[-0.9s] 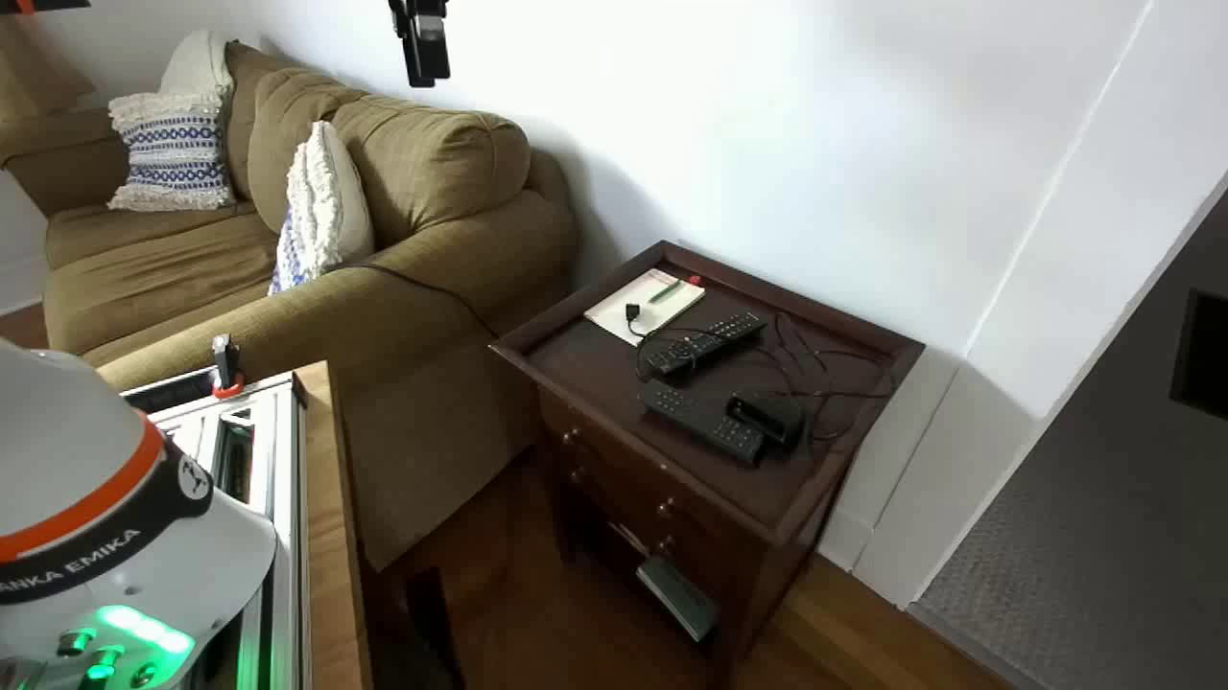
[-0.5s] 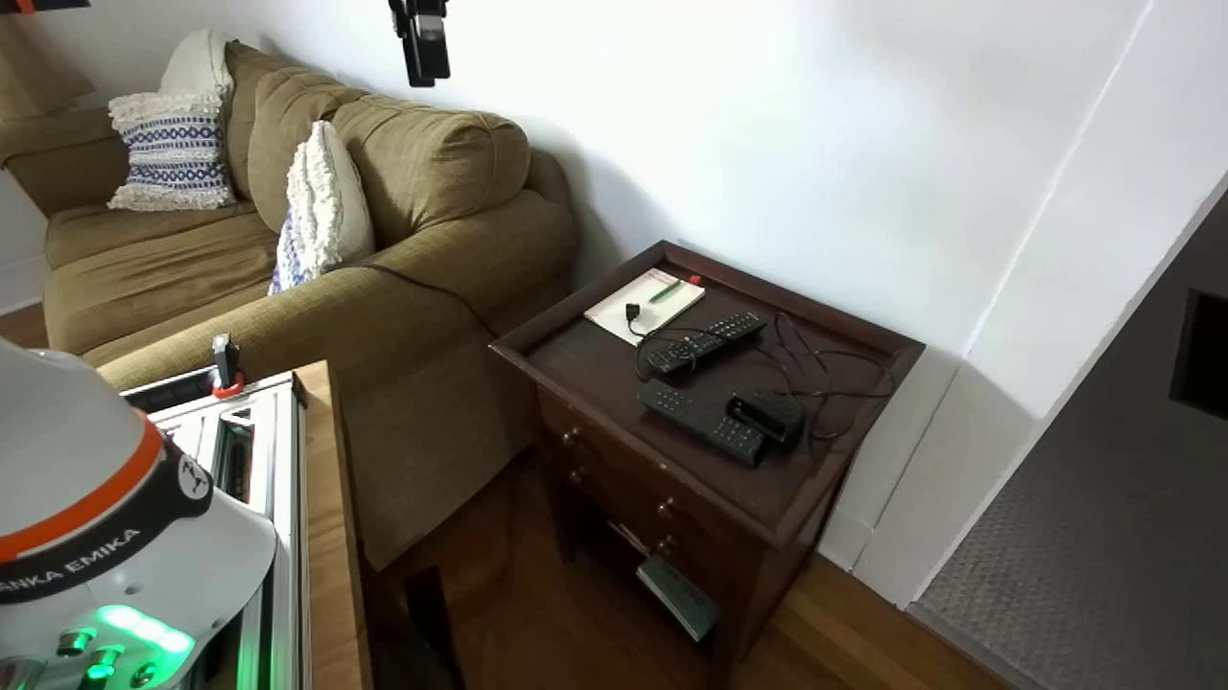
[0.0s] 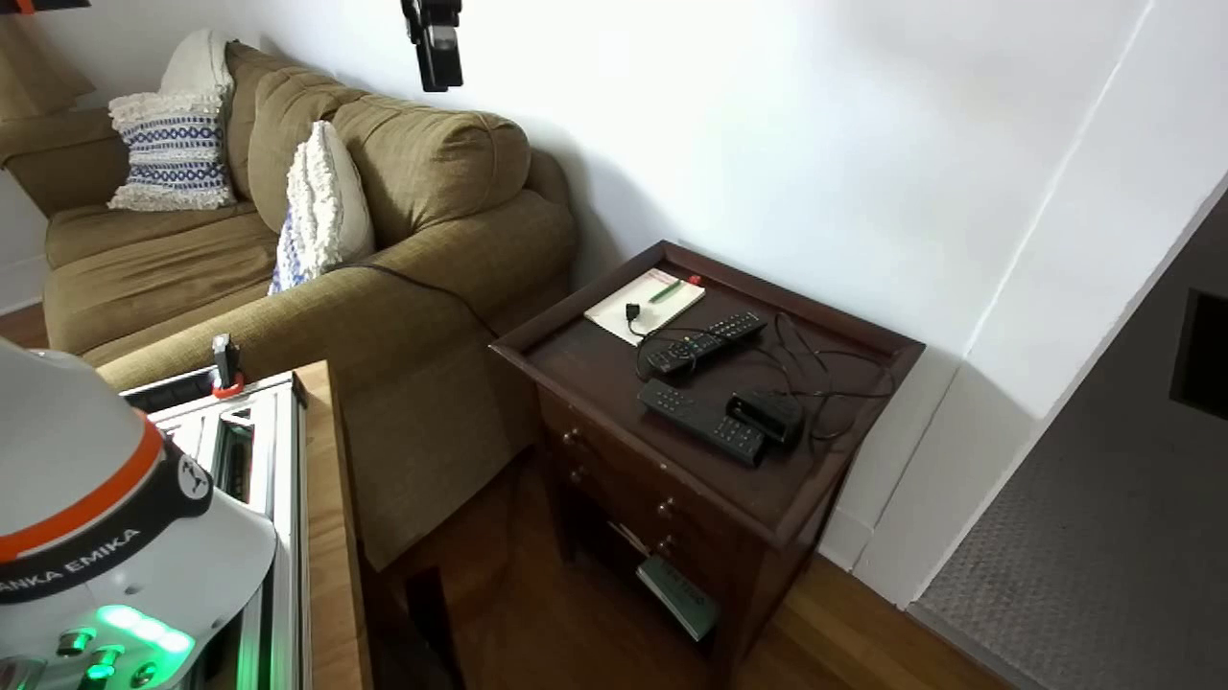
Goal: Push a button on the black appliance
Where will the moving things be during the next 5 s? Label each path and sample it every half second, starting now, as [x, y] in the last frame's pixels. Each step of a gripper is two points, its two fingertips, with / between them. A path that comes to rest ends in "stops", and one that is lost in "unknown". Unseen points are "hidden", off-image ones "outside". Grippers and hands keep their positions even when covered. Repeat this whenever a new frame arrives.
gripper: [454, 86]/[441, 93] [569, 188]/[554, 170] [640, 286]/[638, 261] [694, 326]/[694, 320] [728, 351]/[729, 350] [731, 348]/[732, 348] [737, 347]/[737, 347] [765, 378]/[765, 378] [775, 397]/[775, 396] [782, 406]/[782, 406] [783, 408]/[783, 407]

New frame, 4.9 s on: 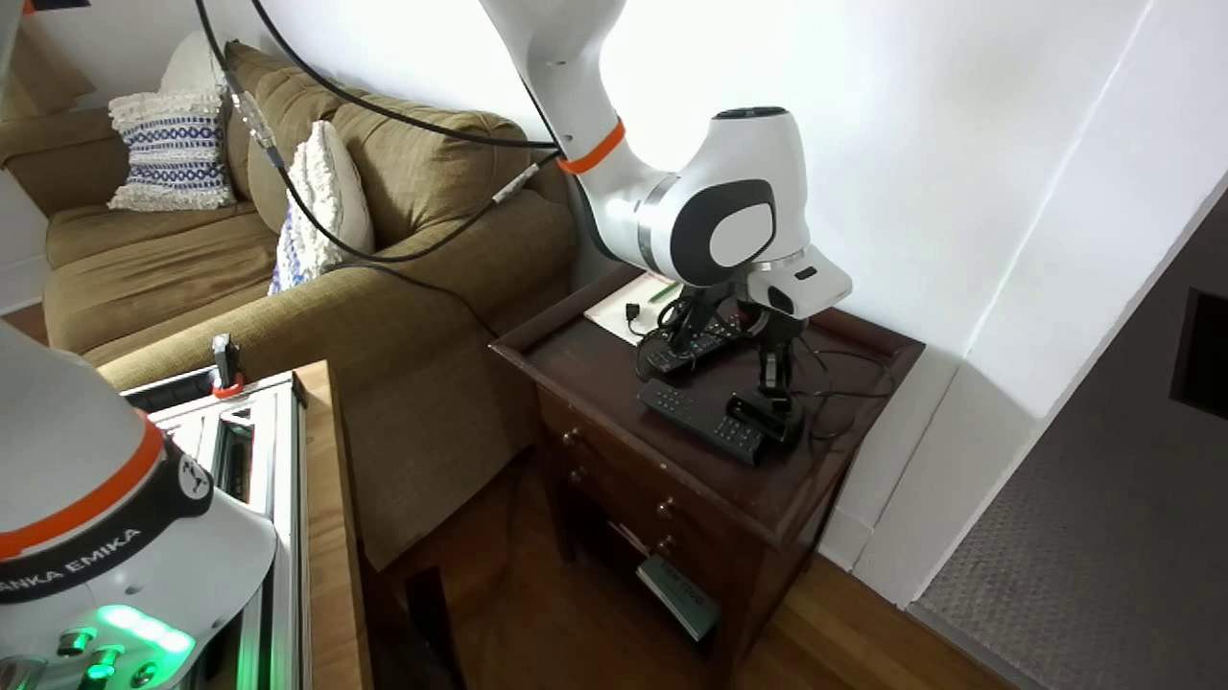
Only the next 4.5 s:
gripper: [783, 408]/[783, 408] [785, 404]/[785, 404] [785, 404]/[785, 403] [785, 404]/[785, 404] [785, 406]/[785, 406] [787, 405]/[787, 405] [793, 364]/[793, 364] [758, 315]/[754, 292] [760, 296]/[721, 256] unknown

